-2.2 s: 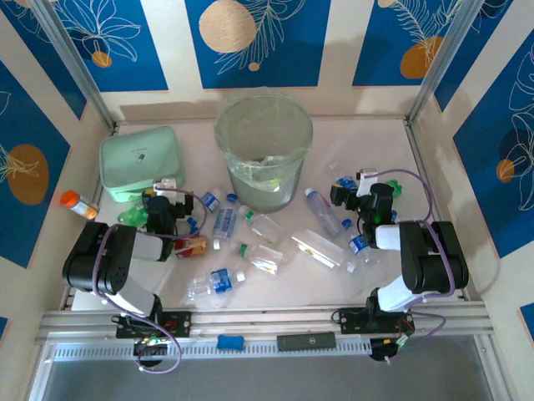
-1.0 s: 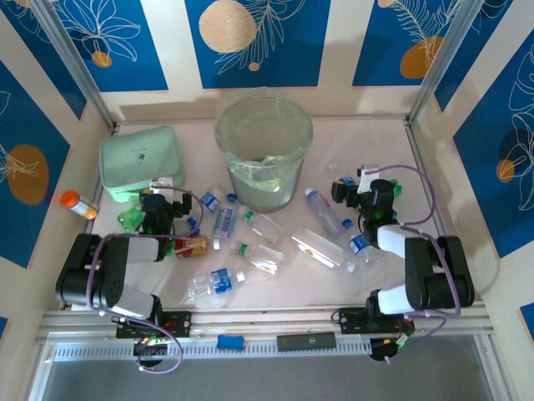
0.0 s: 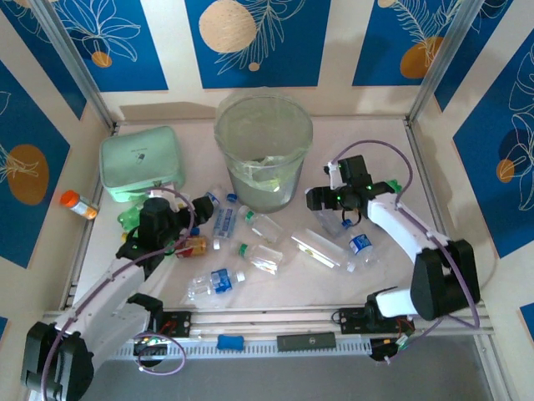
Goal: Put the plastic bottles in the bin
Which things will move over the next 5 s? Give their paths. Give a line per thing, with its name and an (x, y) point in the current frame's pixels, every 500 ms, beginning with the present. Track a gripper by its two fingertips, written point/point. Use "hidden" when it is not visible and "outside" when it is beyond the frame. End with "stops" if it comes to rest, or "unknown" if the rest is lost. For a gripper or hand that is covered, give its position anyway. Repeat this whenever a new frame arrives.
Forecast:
clear bottle with white cap: (323, 212) (323, 212) (325, 206) (328, 199) (347, 143) (289, 114) (256, 124) hidden hidden hidden hidden
robot's left gripper: (183, 205)/(208, 199) (189, 212)/(212, 203) (184, 209)/(208, 200) (172, 200)/(198, 191) (167, 200)/(191, 189) (172, 211)/(196, 201) (171, 214)/(195, 204) (172, 215)/(195, 205) (172, 216)/(196, 206) (175, 203)/(200, 194) (181, 201)/(208, 197)
robot's right gripper: (312, 201)/(335, 198) (313, 207)/(334, 204) (313, 210)/(329, 205) (322, 193)/(335, 190) (339, 135)/(353, 135) (276, 95)/(288, 93) (243, 126)/(254, 122) (246, 140)/(261, 134) (243, 122)/(266, 112) (281, 137)/(311, 127) (330, 174)/(357, 180)

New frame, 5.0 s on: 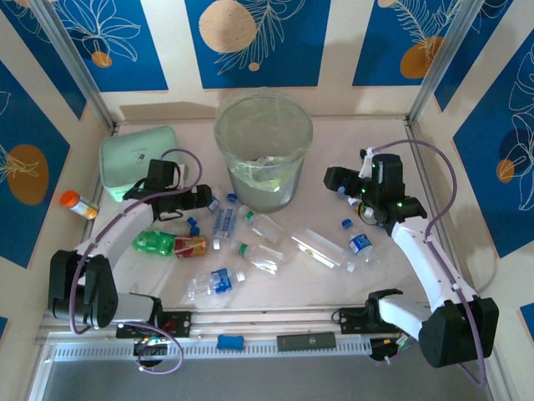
blue-label bottle with blue cap: (209, 203) (208, 203) (207, 203) (206, 203) (201, 195) (189, 167) (199, 134) (239, 106) hidden hidden hidden
robot's left gripper: (181, 201)/(208, 196) (191, 201)/(218, 202) (195, 200)/(217, 202) (199, 203)/(215, 204) (197, 195)/(211, 195) (182, 166)/(196, 166) (196, 127)/(209, 127) (249, 98)/(260, 99) (272, 126)/(284, 131) (266, 129)/(289, 141) (248, 121)/(277, 135)
robot's right gripper: (330, 174)/(357, 179) (333, 185)/(359, 196) (333, 182)/(358, 193) (331, 181)/(356, 190) (329, 181)/(354, 191) (325, 179)/(348, 189) (319, 179)/(342, 187) (318, 182)/(341, 189) (320, 184)/(343, 191) (324, 184)/(347, 191) (346, 178)/(369, 193)

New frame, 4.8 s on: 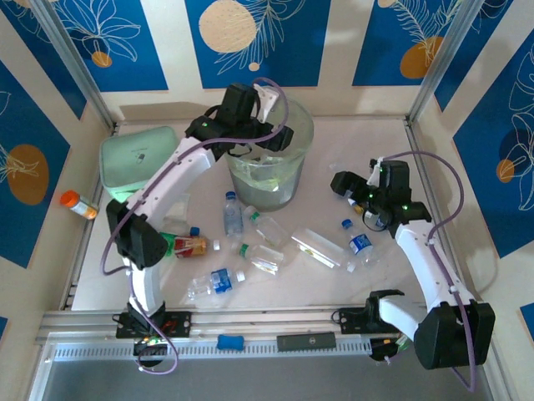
green bottle with yellow cap: (379, 196) (379, 196) (379, 196) (379, 196) (380, 196) (380, 195) (383, 175) (365, 137) (315, 107) (263, 112) (259, 128)
robot's left gripper: (261, 121)/(288, 134) (216, 143)/(248, 151) (174, 183)/(202, 173) (184, 185)/(209, 173) (185, 185)/(209, 173) (186, 185)/(210, 173) (186, 180)/(208, 166) (186, 173)/(204, 156) (187, 173)/(207, 159) (182, 180)/(203, 167) (180, 182)/(202, 169)
robot's right gripper: (337, 182)/(361, 194) (359, 179)/(381, 199) (383, 172)/(402, 193) (379, 182)/(396, 198) (376, 189)/(390, 204) (376, 190)/(387, 202) (384, 168)/(394, 180) (359, 130)/(370, 139) (303, 91)/(316, 96) (254, 106)/(269, 108) (247, 130)/(262, 130)

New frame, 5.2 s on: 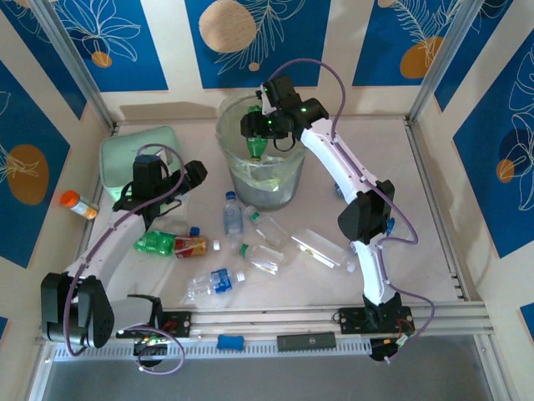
clear bottle with blue cap: (233, 217) (233, 217) (233, 217) (233, 217) (233, 217) (229, 212) (215, 187) (200, 162) (195, 138) (228, 118) (260, 99)
robot's left gripper: (181, 183)/(202, 169) (182, 184)/(202, 170) (196, 194)/(217, 182) (214, 221)/(239, 214) (222, 225)/(247, 221) (223, 223)/(239, 221) (224, 221)/(237, 219) (196, 197)/(208, 192) (184, 138)/(197, 135) (218, 96)/(229, 98) (254, 106)/(264, 110)
robot's right gripper: (246, 130)/(264, 130) (242, 119)/(267, 118) (268, 99)/(296, 102) (335, 137)/(358, 152) (334, 178)/(351, 199) (324, 178)/(341, 198) (321, 175)/(338, 195) (320, 172)/(338, 192) (319, 172)/(337, 192) (319, 173)/(337, 192) (323, 171)/(341, 190)

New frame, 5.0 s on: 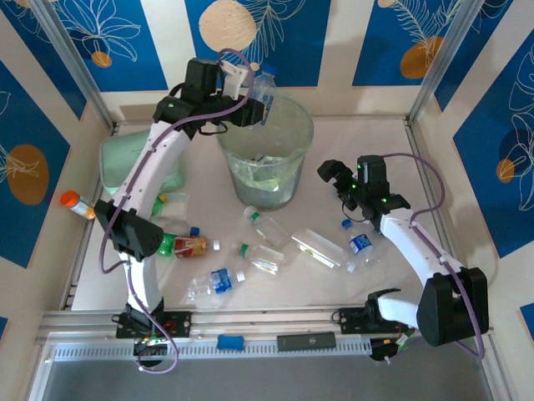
clear bottle with blue cap: (260, 99) (265, 116) (265, 132) (262, 147) stops
robot's left gripper: (254, 107)/(265, 111) (260, 129)/(271, 134) (254, 125)/(275, 135) (248, 115)/(271, 125) (158, 147)/(189, 152) (126, 191)/(157, 187) (130, 203)/(158, 198) (132, 203)/(156, 202) (136, 209)/(159, 209) (139, 209)/(156, 210) (135, 207)/(152, 209)
robot's right gripper: (323, 171)/(341, 190) (324, 171)/(342, 190) (324, 171)/(342, 190) (323, 171)/(342, 190) (328, 171)/(346, 190) (330, 171)/(347, 190) (338, 173)/(355, 193) (348, 175)/(364, 196) (351, 177)/(367, 198) stops

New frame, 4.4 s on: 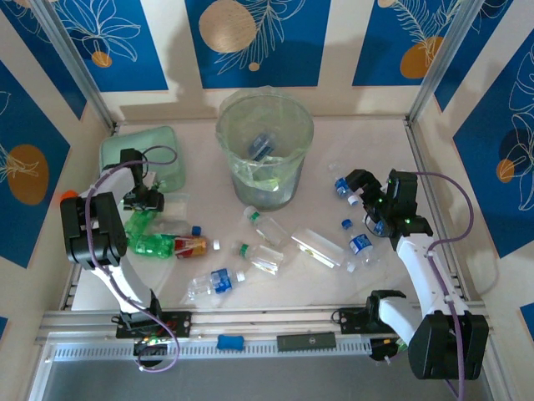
green bottle with yellow cap: (143, 214) (138, 211) (138, 206) (149, 198) (174, 160) (221, 115) (258, 109) (272, 125) (268, 138) (262, 153) (261, 156)
robot's left gripper: (139, 209)/(157, 210) (137, 208)/(154, 210) (128, 196)/(144, 198) (147, 186)/(163, 185) (170, 146)/(183, 141) (215, 92)/(223, 86) (259, 97)/(270, 95) (274, 115)/(286, 117) (266, 116)/(289, 120) (237, 101)/(268, 110) (183, 140)/(212, 133)
robot's right gripper: (352, 178)/(368, 199) (353, 178)/(369, 199) (352, 179)/(368, 200) (344, 176)/(360, 197) (341, 174)/(358, 194) (341, 175)/(358, 195) (344, 175)/(362, 196) (349, 177)/(366, 197) (348, 177)/(365, 198) (344, 177)/(363, 197) (344, 159)/(370, 172)

